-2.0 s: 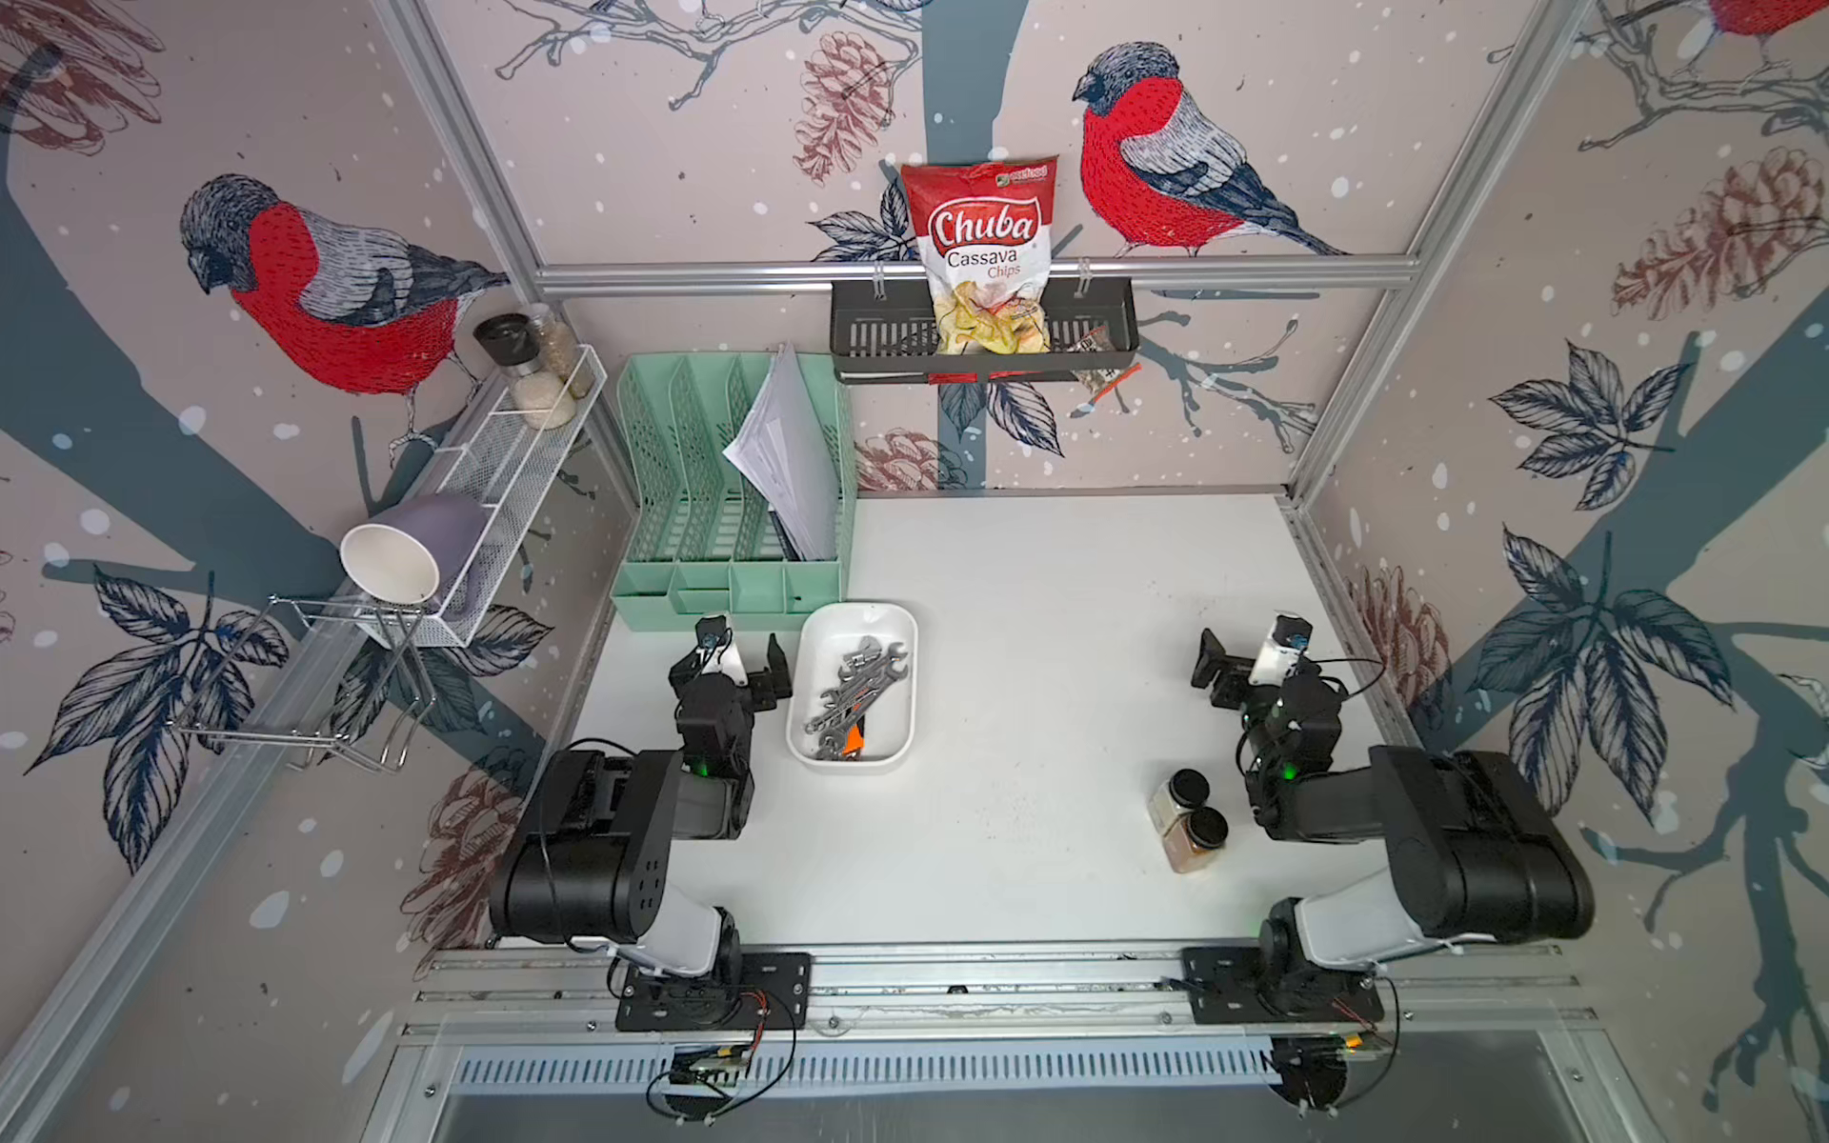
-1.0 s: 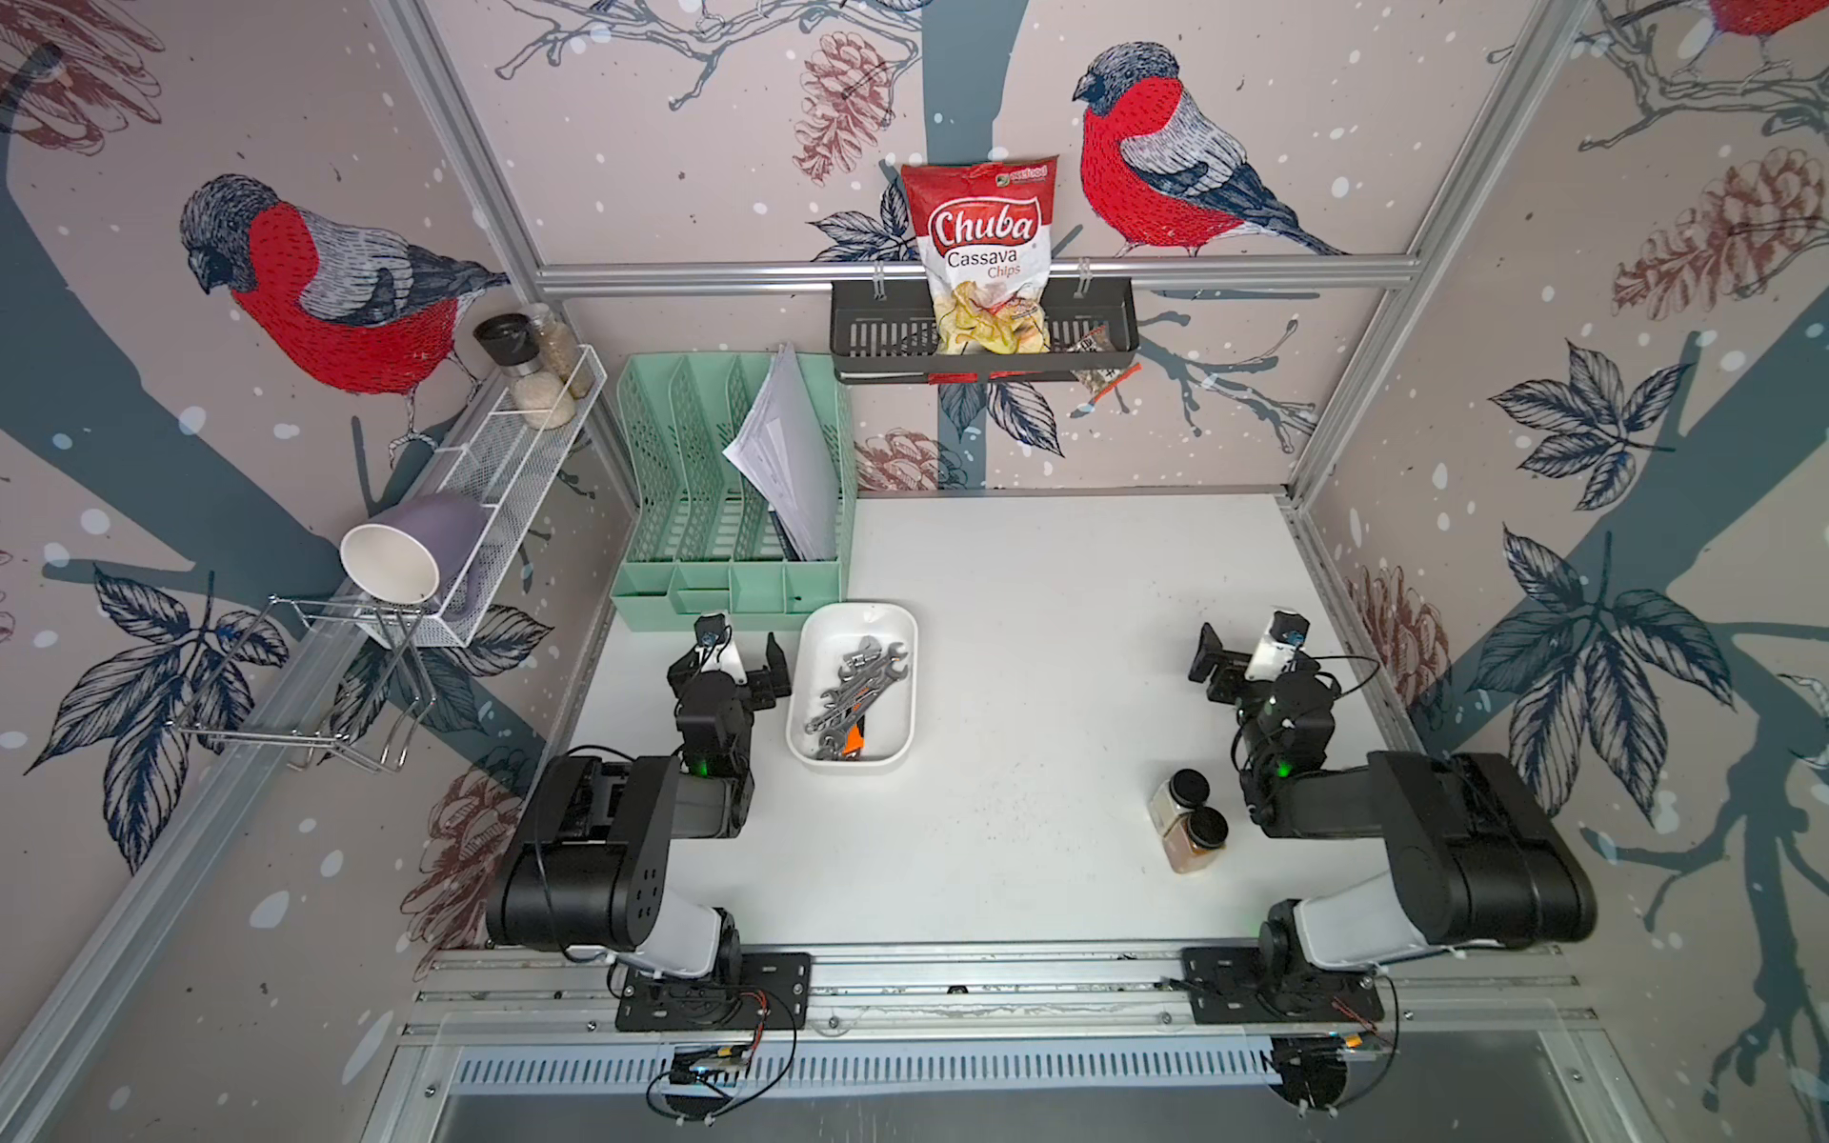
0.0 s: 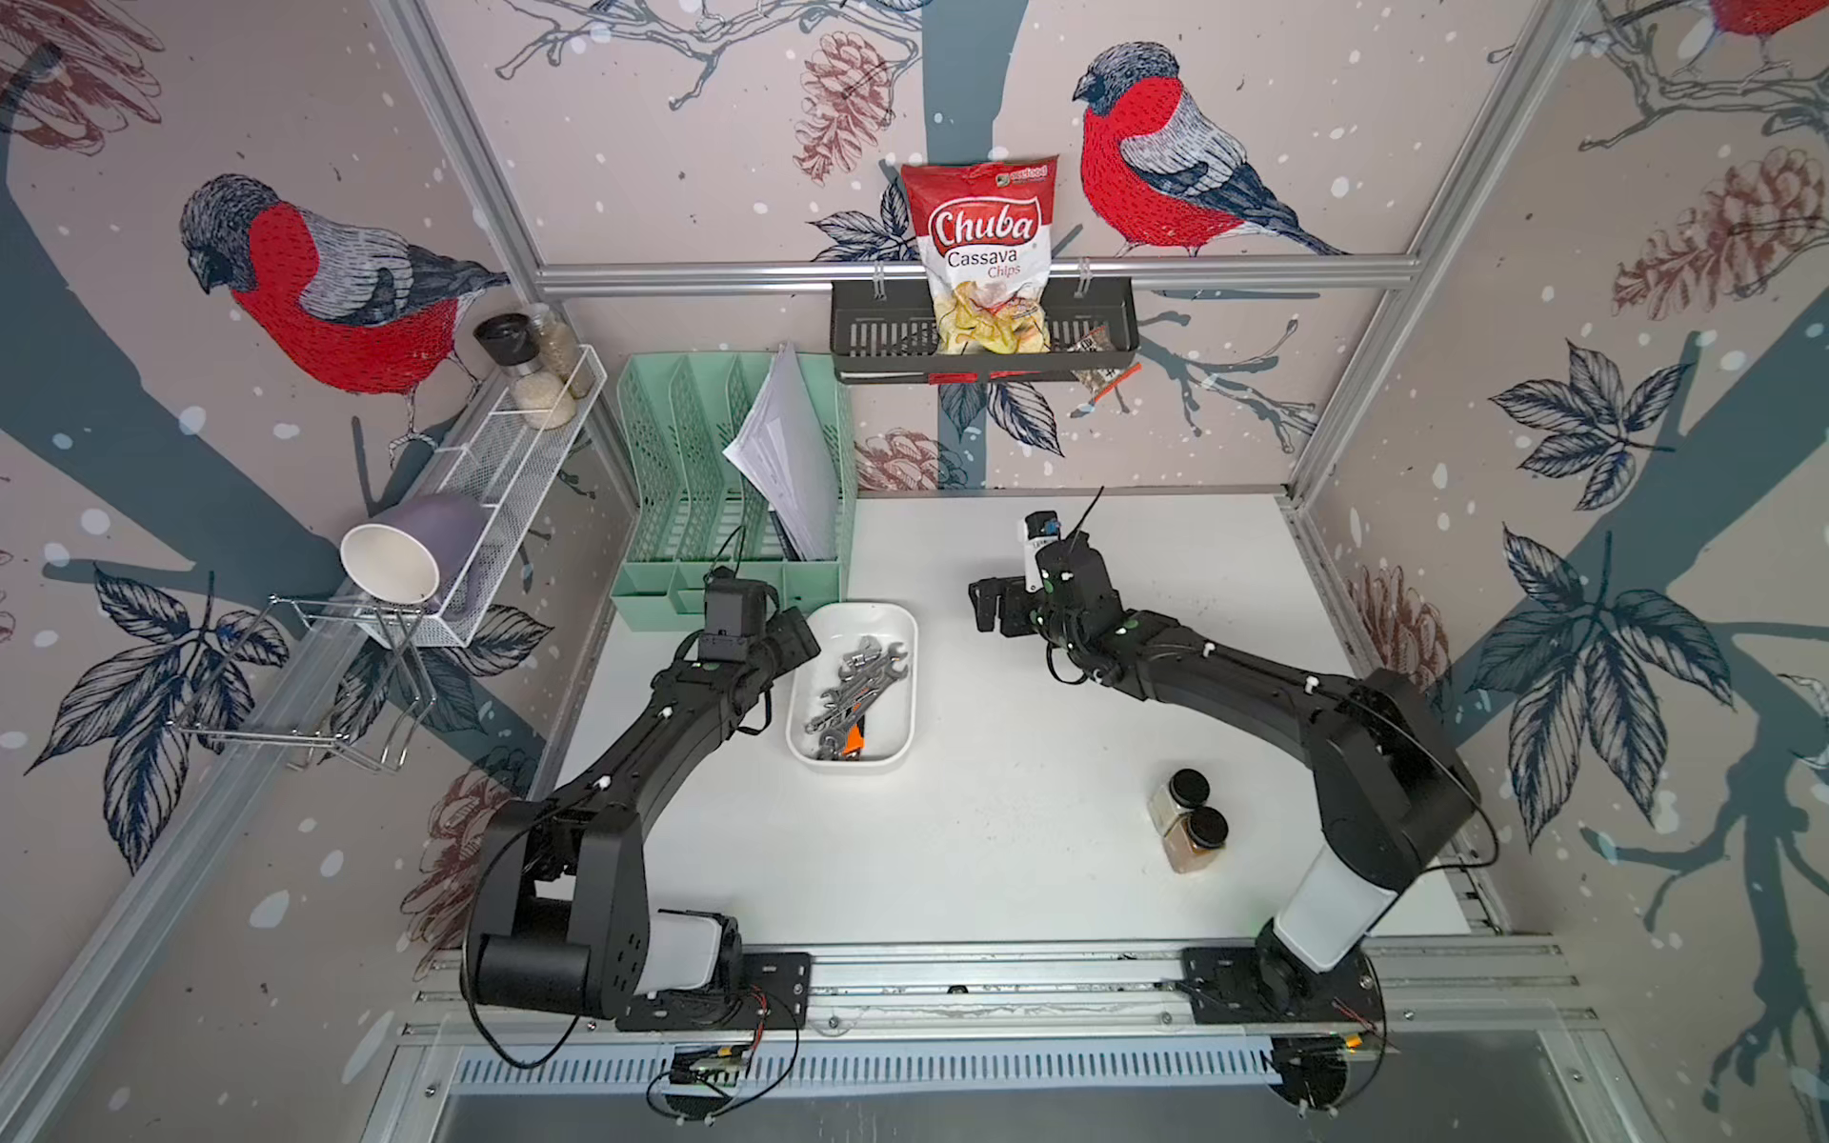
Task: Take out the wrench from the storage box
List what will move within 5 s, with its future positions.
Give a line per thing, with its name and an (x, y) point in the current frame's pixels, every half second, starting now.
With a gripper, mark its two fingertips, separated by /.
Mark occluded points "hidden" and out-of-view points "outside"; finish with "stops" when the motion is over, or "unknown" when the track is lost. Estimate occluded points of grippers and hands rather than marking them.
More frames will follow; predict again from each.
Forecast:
white storage box: (855, 686) (857, 686) (907, 688) (938, 679) (979, 652) (989, 640) (989, 640) (992, 640) (1012, 632) stops
small silver wrench: (855, 689) (860, 689) (901, 691) (929, 685) (971, 658) (983, 648) (983, 646) (986, 646) (1003, 637) stops
larger silver wrench: (860, 689) (866, 689) (907, 691) (935, 685) (974, 658) (986, 648) (989, 646) (992, 646) (1006, 637) stops
orange-handled wrench: (855, 720) (860, 720) (907, 722) (938, 713) (979, 684) (989, 672) (989, 672) (992, 669) (1009, 663) stops
robot's left gripper: (756, 652)/(805, 627) (808, 670)/(846, 649) (851, 680)/(889, 662) (883, 673)/(922, 656) (929, 637)/(969, 622) (931, 627)/(972, 612) (916, 642)/(962, 630) (936, 662)/(977, 651) (957, 644)/(997, 632) (967, 629)/(1007, 617) (965, 625)/(1005, 613)
robot's right gripper: (973, 587)/(1034, 581) (920, 629)/(966, 621) (926, 672)/(971, 664) (944, 667)/(986, 662) (986, 634)/(1030, 634) (1000, 615)/(1059, 612) (1027, 644)/(1077, 640) (1019, 661)/(1052, 660) (1032, 634)/(1065, 636) (1035, 609)/(1067, 612) (1035, 604)/(1070, 607)

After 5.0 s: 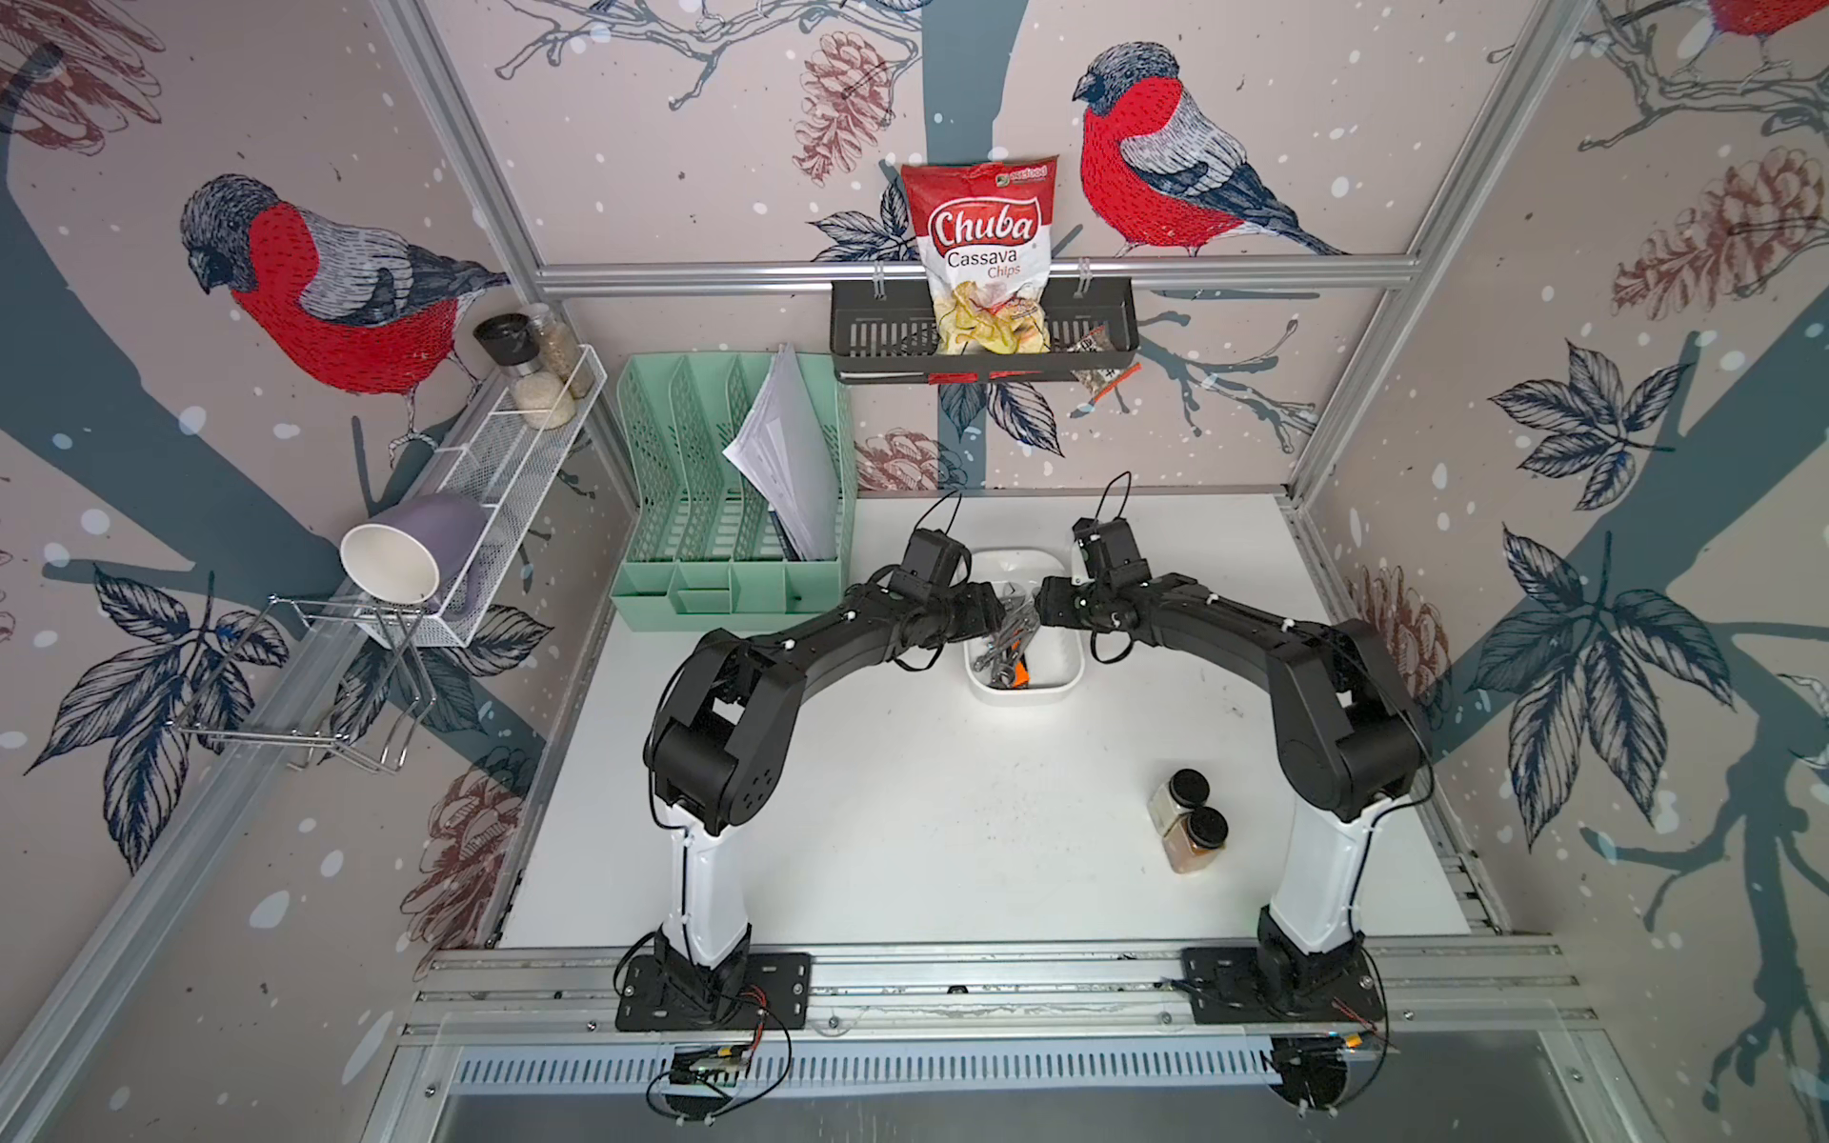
robot's left gripper: (964, 623)/(1005, 611) (924, 595)/(975, 586) (884, 593)/(947, 583) (876, 597)/(941, 596) stops
robot's right gripper: (1036, 603)/(1070, 606) (1037, 598)/(1076, 598) (1002, 626)/(1042, 626) (977, 618)/(1013, 620) (1010, 601)/(1041, 604) (1015, 620)/(1044, 627) (1020, 615)/(1044, 620) (1014, 613)/(1037, 617) (1014, 612)/(1028, 614) (1019, 604)/(1024, 605) (1018, 578)/(1023, 579)

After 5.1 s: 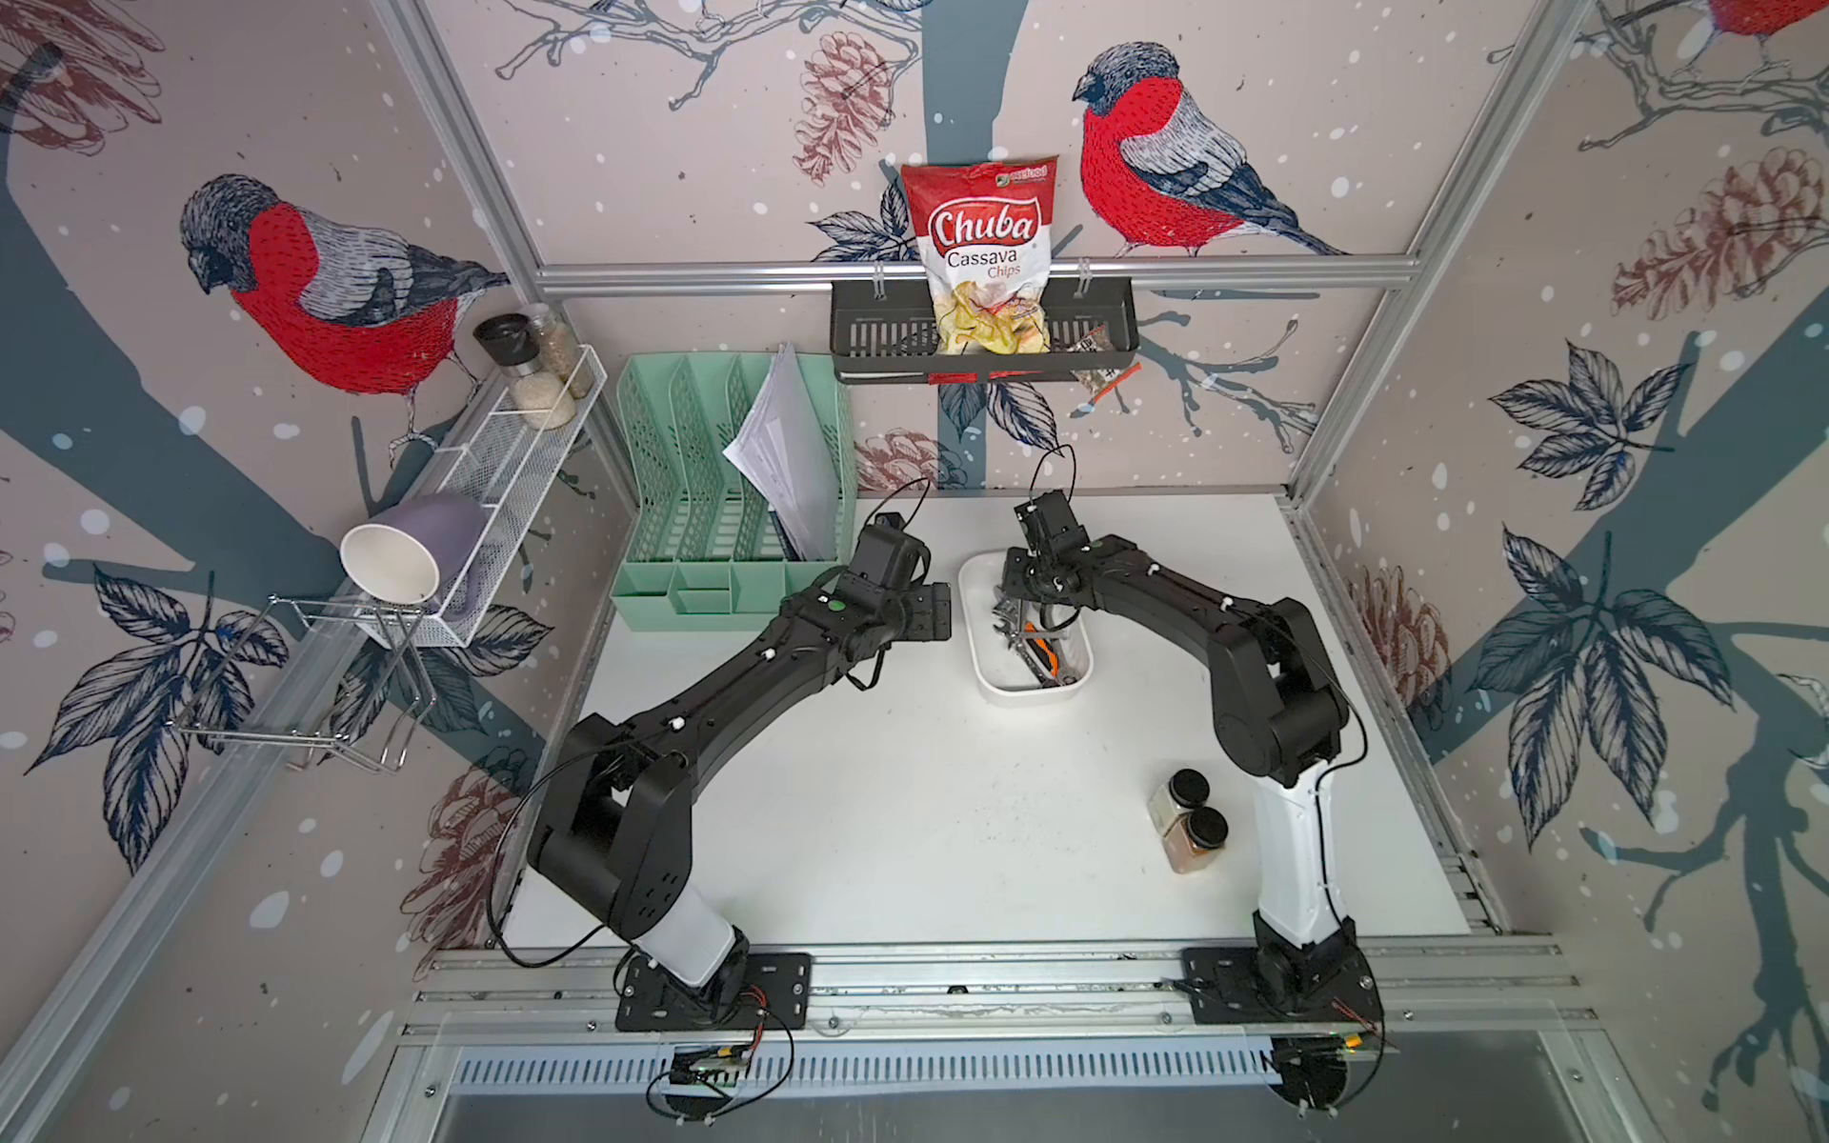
small silver wrench: (1015, 629) (1012, 626) (1008, 624) (1003, 619) (960, 643) (919, 723) (897, 761) stops
robot's left gripper: (882, 604)/(945, 604) (877, 600)/(940, 598) (882, 596)/(944, 592) (870, 591)/(932, 583) (814, 593)/(881, 584) (795, 602)/(865, 594) (798, 602)/(868, 595) (806, 604)/(876, 598) (797, 603)/(867, 596) stops
robot's right gripper: (1016, 579)/(1022, 580) (1002, 587)/(1007, 588) (995, 586)/(1000, 587) (996, 576)/(1000, 576) (946, 601)/(951, 601) (903, 677)/(908, 677) (883, 722)/(888, 723) (879, 728)/(896, 729) (899, 754)/(917, 751) (890, 778)/(905, 775) (887, 785)/(900, 782)

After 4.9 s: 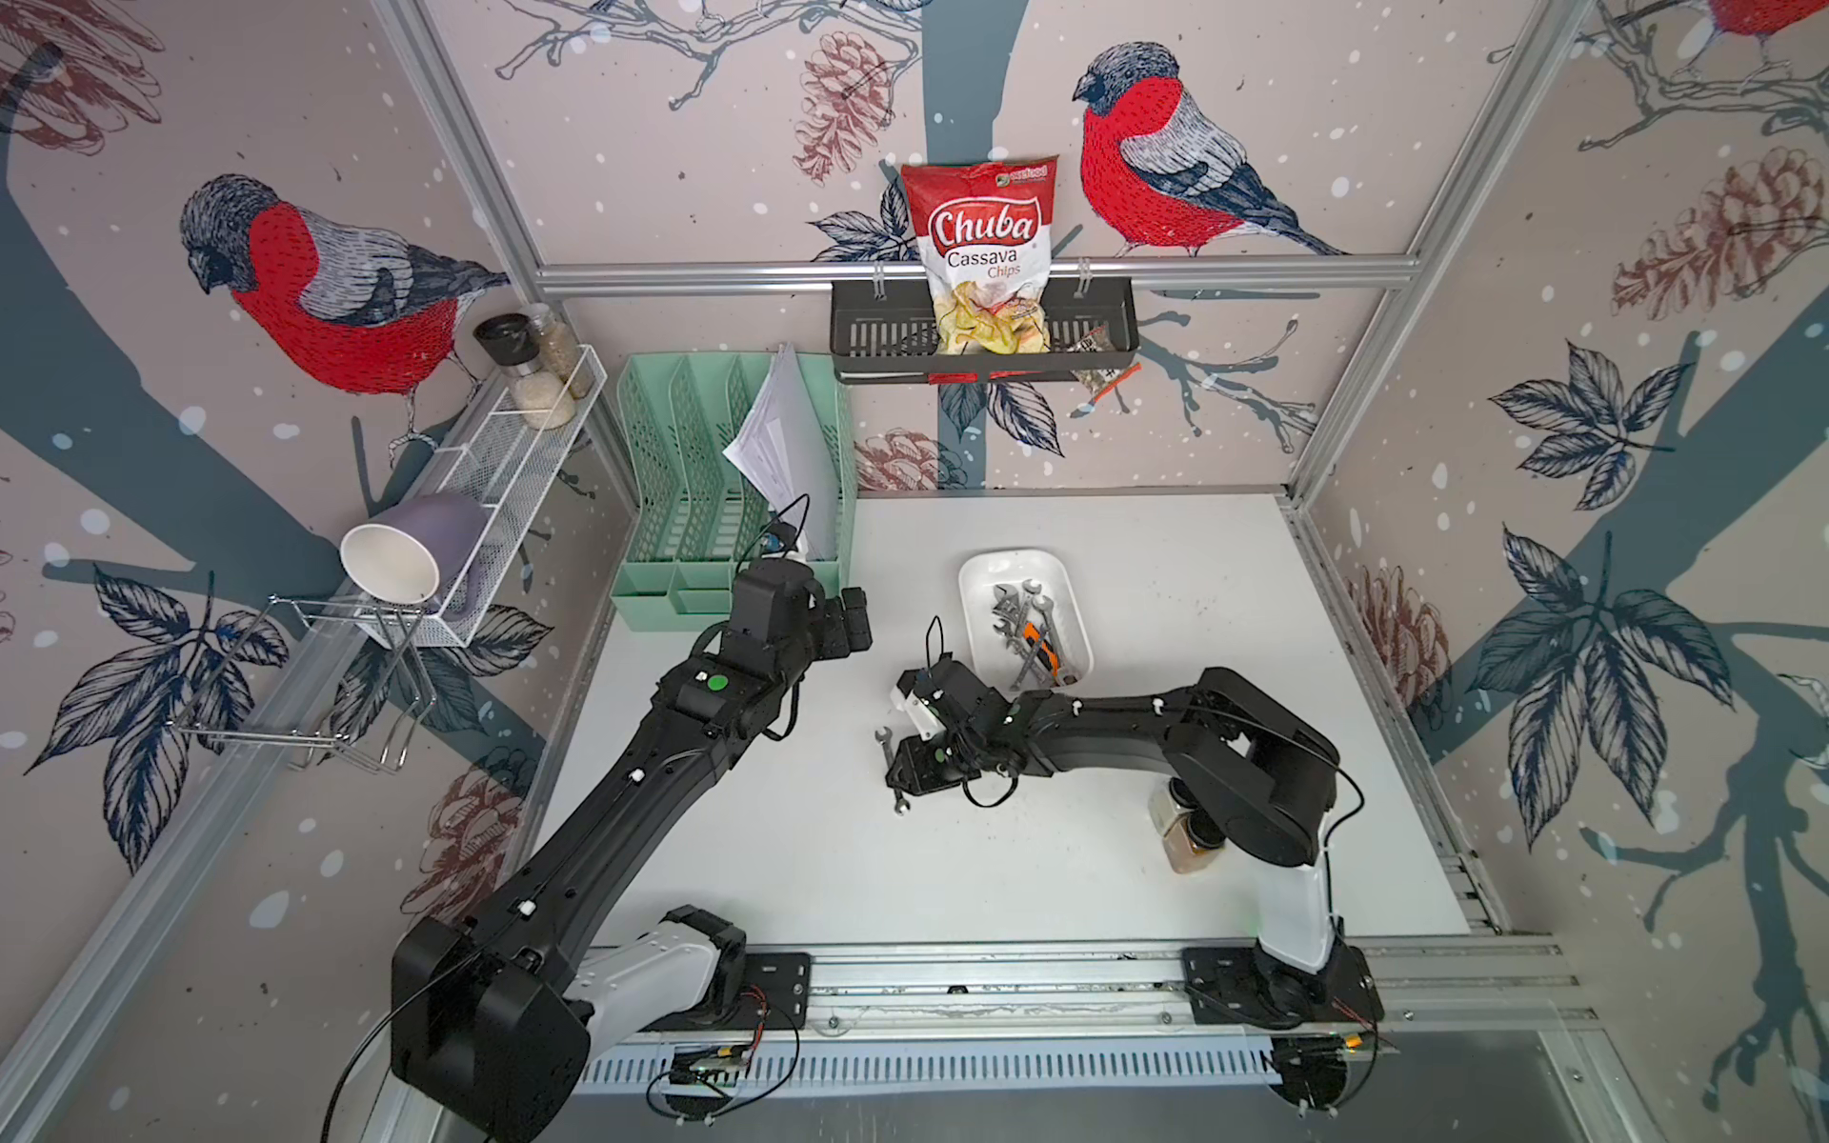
robot's left gripper: (791, 605)/(861, 597) (791, 605)/(861, 597) (791, 606)/(861, 598) (805, 577)/(874, 568) (825, 575)/(890, 567) (819, 588)/(883, 579) stops
robot's right gripper: (888, 783)/(902, 780) (884, 788)/(897, 785) (882, 787)/(896, 783) (951, 649)/(971, 648) (1040, 620)/(1060, 623) (1026, 602)/(1046, 606) (1013, 598)/(1033, 602) stops

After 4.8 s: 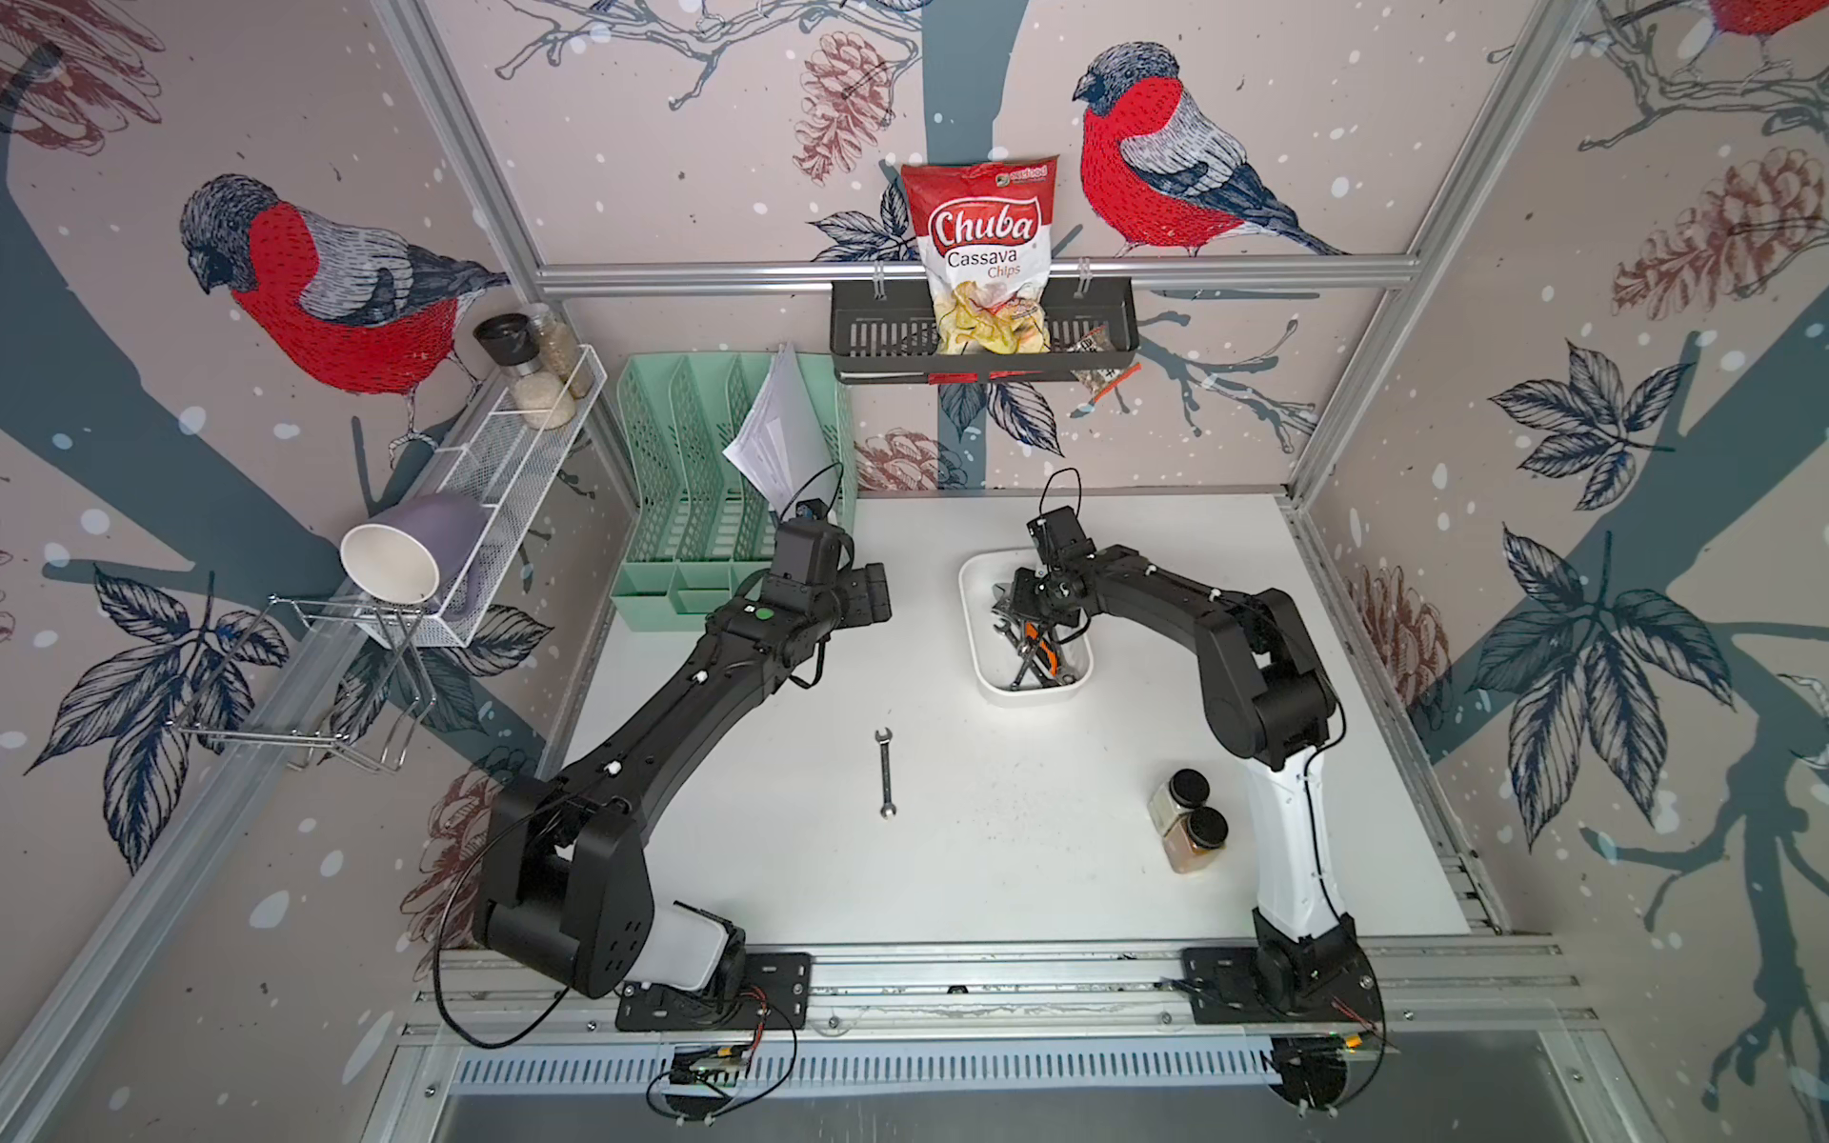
larger silver wrench: (1029, 643) (1029, 638) (994, 636) (957, 666) (955, 741) (944, 762) (927, 763) (920, 765) stops
robot's left gripper: (819, 589)/(882, 582) (819, 590)/(882, 582) (811, 582)/(875, 573) (785, 586)/(855, 575) (782, 606)/(852, 597) (785, 605)/(855, 596) (792, 606)/(861, 598) (791, 603)/(861, 596) (791, 604)/(861, 597) (791, 604)/(860, 597) (777, 602)/(848, 593)
robot's right gripper: (1019, 608)/(1023, 609) (1022, 597)/(1026, 598) (1006, 587)/(1010, 589) (942, 665)/(946, 665) (946, 736)/(950, 736) (932, 755)/(936, 756) (919, 756)/(923, 757) (914, 759)/(918, 760) (909, 757)/(921, 759) (915, 762)/(932, 761) (909, 748)/(932, 741)

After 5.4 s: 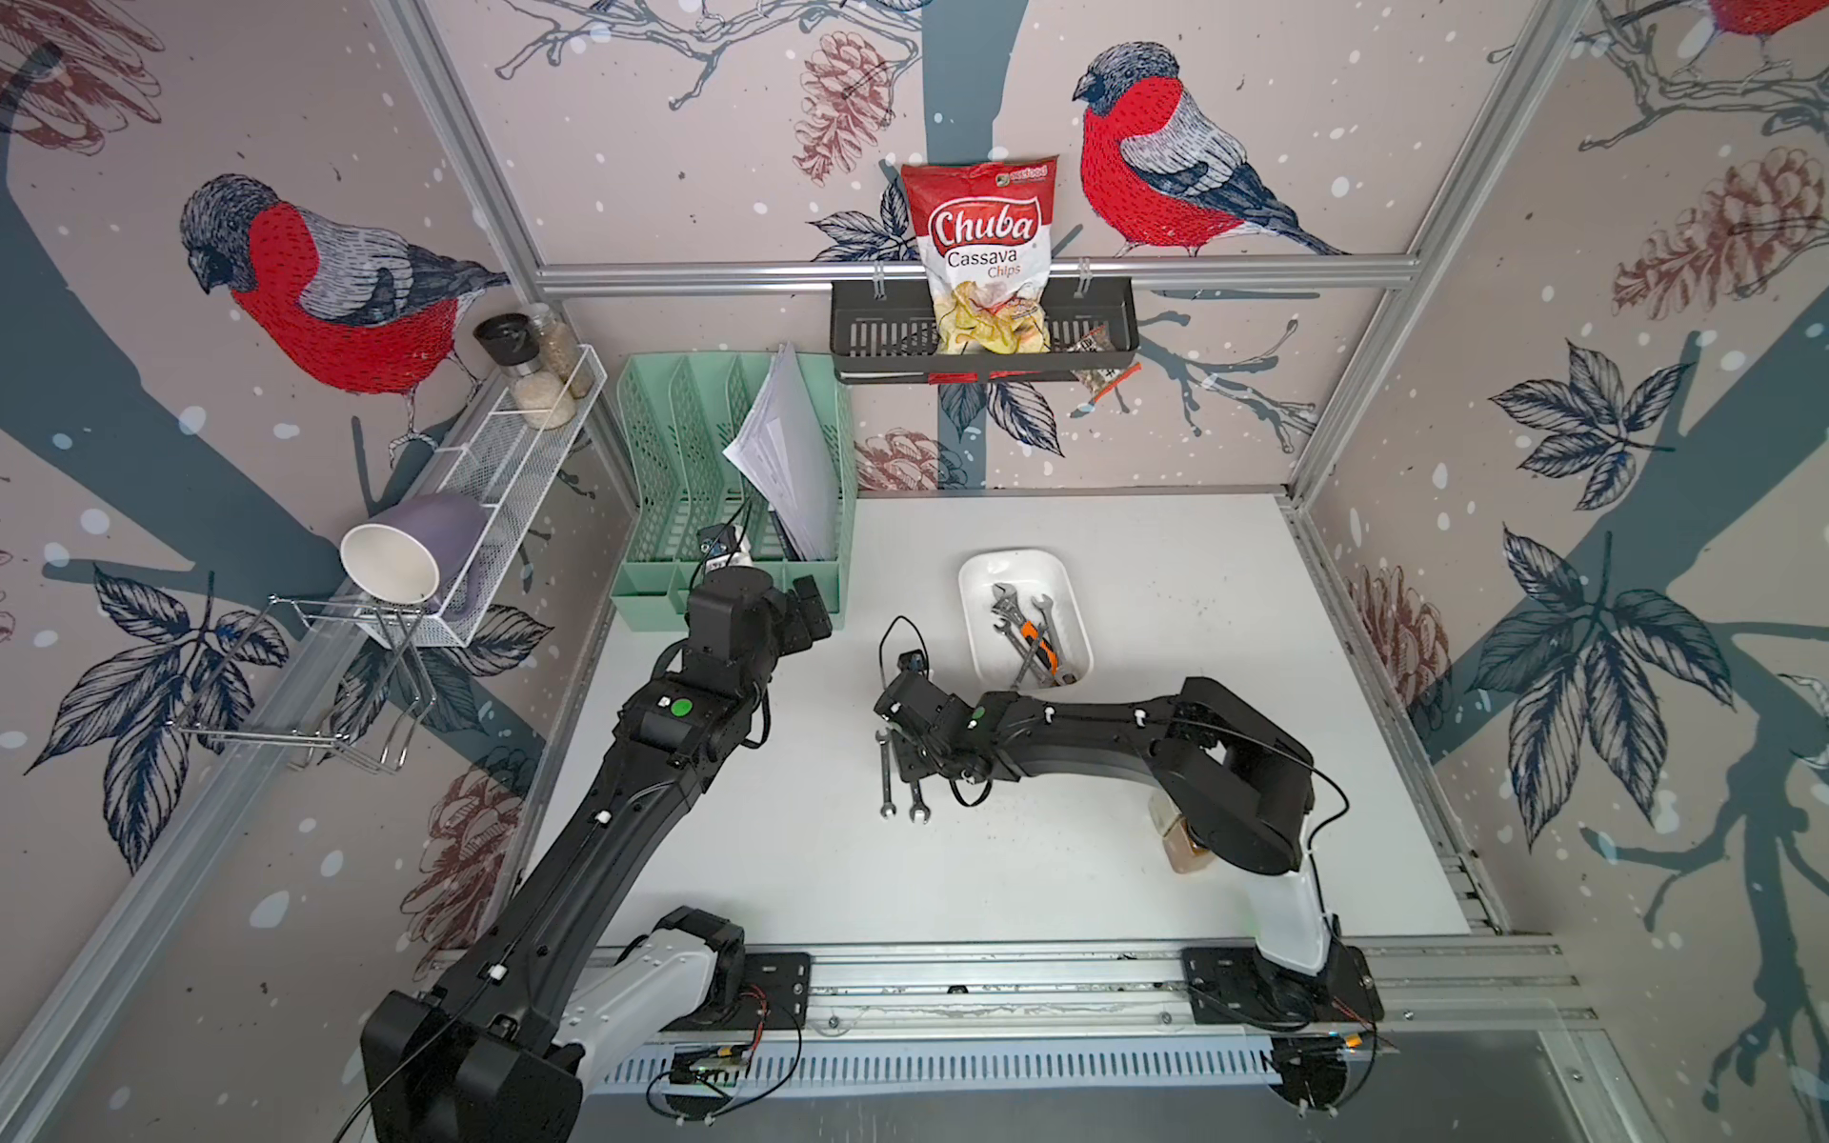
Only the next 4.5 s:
robot's left gripper: (738, 601)/(811, 581) (737, 602)/(810, 581) (737, 603)/(810, 582) (780, 580)/(847, 564) stops
robot's right gripper: (901, 746)/(926, 738) (900, 743)/(923, 736) (903, 740)/(926, 733) (971, 629)/(991, 627) (1028, 622)/(1053, 627) (1030, 634)/(1055, 637) (1027, 630)/(1045, 632) (1031, 627)/(1038, 628) (1031, 616)/(1036, 616) (1021, 570)/(1026, 570)

